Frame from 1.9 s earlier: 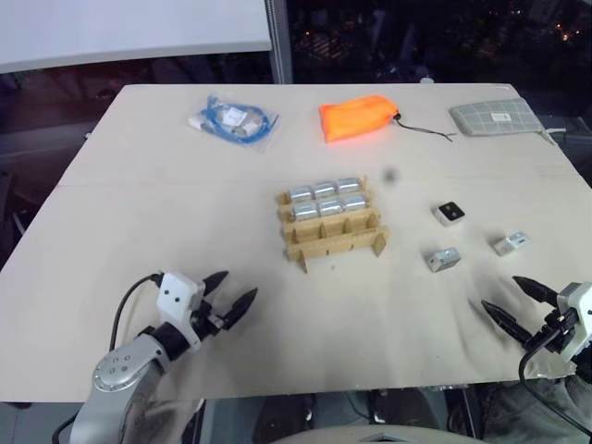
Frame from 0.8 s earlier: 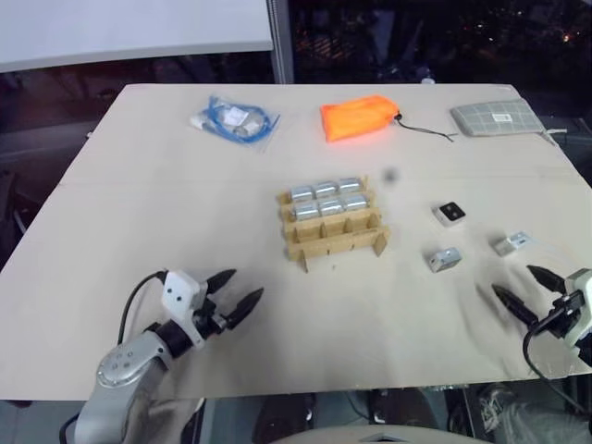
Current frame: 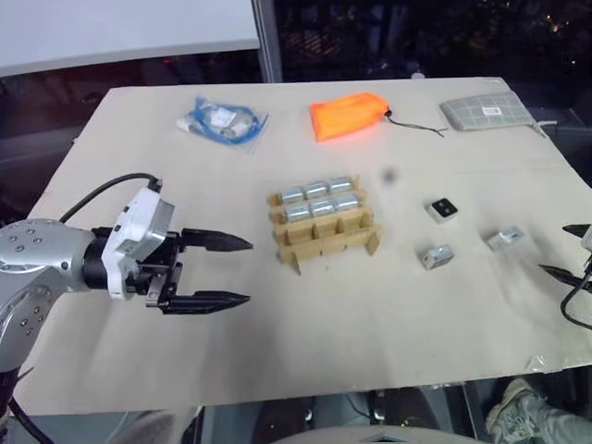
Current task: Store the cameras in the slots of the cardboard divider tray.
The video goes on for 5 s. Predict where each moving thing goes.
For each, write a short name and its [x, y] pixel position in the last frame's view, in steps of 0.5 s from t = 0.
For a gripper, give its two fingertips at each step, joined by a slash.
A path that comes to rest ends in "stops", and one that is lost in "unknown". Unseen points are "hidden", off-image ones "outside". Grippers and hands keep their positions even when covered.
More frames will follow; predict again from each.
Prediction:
small silver camera: [505, 239] [507, 236] [506, 236] [504, 236] [501, 236] [448, 196] [349, 165] [295, 195] [289, 220] [283, 226] [285, 228]
left gripper: [253, 246]/[251, 298] [258, 251]/[257, 302] [255, 252]/[255, 302] [255, 249]/[255, 301] [255, 247]/[255, 299] [255, 245]/[255, 297] [230, 231]/[237, 278] [184, 231]/[198, 274] [171, 215]/[190, 257] [166, 211]/[187, 252] [169, 209]/[190, 249]
right gripper: [562, 228]/[539, 265] [513, 210]/[515, 253] [507, 212]/[517, 256] [498, 214]/[515, 256] [499, 227]/[509, 244] [453, 184]/[456, 202] [359, 155]/[356, 176] [309, 184]/[306, 204] [301, 209]/[297, 227] [293, 216]/[290, 232] [294, 212]/[294, 236]

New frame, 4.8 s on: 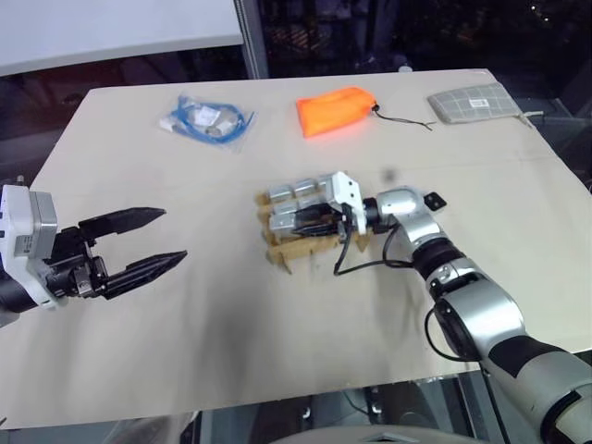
small silver camera: [283, 225] [288, 231] [293, 236] [292, 230] [289, 220] [293, 225] stops
left gripper: [166, 211]/[188, 252] [171, 206]/[192, 247] [175, 201]/[196, 243] [179, 202]/[199, 243] [182, 203]/[201, 244] [179, 201]/[199, 241] [180, 202]/[199, 242] [182, 201]/[202, 243] [185, 200]/[204, 241] stops
right gripper: [293, 215]/[290, 232] [295, 209]/[298, 241] [296, 205]/[303, 248] [297, 207]/[301, 242] [298, 211]/[299, 229] [301, 216]/[304, 232] [301, 215]/[305, 231] [297, 204]/[303, 229] [292, 206]/[301, 236] [289, 212]/[299, 237] [290, 214]/[298, 231]

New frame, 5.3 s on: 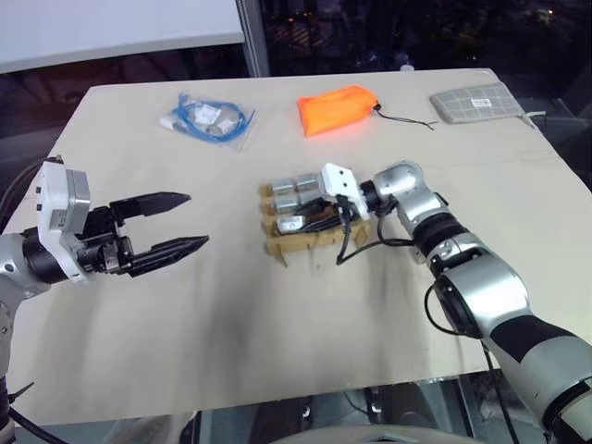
small silver camera: [428, 253] [427, 253] [429, 253] [434, 253] [434, 253] [434, 250] [404, 226] [356, 198] [343, 208] [330, 217] [326, 219]
small silver camera with black face: [433, 203] hidden hidden [438, 205] [438, 205] [440, 205] stops
left gripper: [191, 197]/[209, 238] [189, 201]/[206, 241] [186, 196]/[204, 237] [216, 189]/[228, 231] [238, 199]/[242, 245] [241, 203]/[244, 250] [240, 204]/[244, 250] [237, 203]/[242, 250] [233, 206]/[239, 252] [228, 208]/[236, 254] [241, 205]/[247, 251]
right gripper: [293, 213]/[300, 230] [289, 214]/[294, 231] [290, 183]/[295, 217] [388, 186]/[391, 225] [423, 231]/[431, 267] [429, 234]/[437, 258] [404, 214]/[411, 231] [358, 182]/[364, 203] [343, 182]/[352, 212] [329, 182]/[339, 220] [424, 170]/[409, 201]

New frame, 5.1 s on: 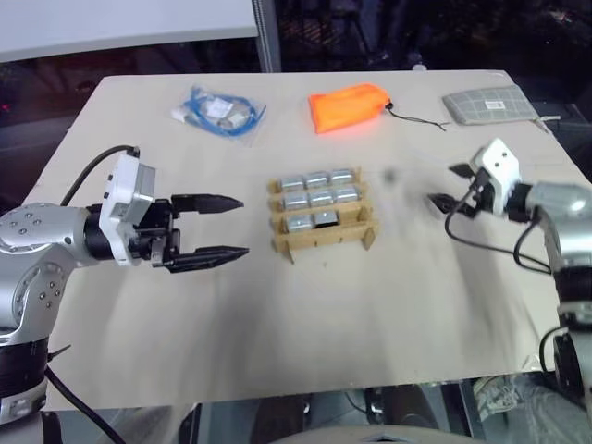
small silver camera: [326, 219] [323, 219] [326, 218] hidden hidden hidden [331, 219] [333, 218] hidden hidden [339, 217]
small silver camera with black face: [442, 205] [439, 205] [440, 203] [394, 212] [338, 222] [332, 216] [342, 203] [357, 197] [361, 203] [366, 197] [359, 192]
cardboard divider tray: [323, 214] [320, 214] [323, 214] [325, 214] [325, 214] [326, 213] [328, 213] [331, 213] [336, 212] stops
left gripper: [244, 204]/[250, 250] [248, 200]/[252, 245] [247, 194]/[250, 241] [277, 196]/[287, 230] [306, 211]/[322, 233] [321, 209]/[332, 221] [331, 196]/[339, 207] [346, 192]/[355, 205] [351, 201]/[361, 213] [357, 195]/[367, 206] [351, 191]/[362, 201]
right gripper: [449, 167]/[427, 195] [453, 192]/[428, 208] [451, 198]/[430, 211] [400, 201]/[388, 223] [338, 204]/[338, 237] [339, 196]/[337, 239] [369, 187]/[357, 237] [426, 202]/[394, 241] [447, 236]/[423, 276] [456, 241]/[429, 278] [457, 237]/[429, 274]

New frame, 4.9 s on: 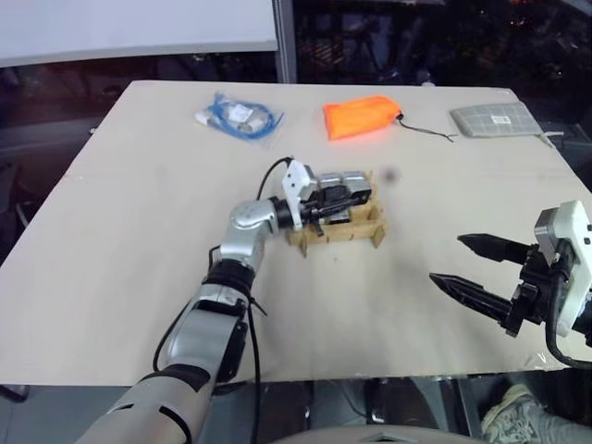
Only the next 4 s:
small silver camera with black face: [358, 191] [365, 200] [367, 202] [369, 214] [368, 212] [367, 211] [363, 207] [367, 212] [368, 215]
left gripper: [350, 190]/[361, 200] [356, 195]/[365, 207] [357, 197]/[366, 210] [357, 190]/[371, 219] [361, 196]/[372, 222] [364, 202]/[378, 218] [360, 192]/[366, 212] [360, 185]/[363, 216] [366, 167]/[368, 205]

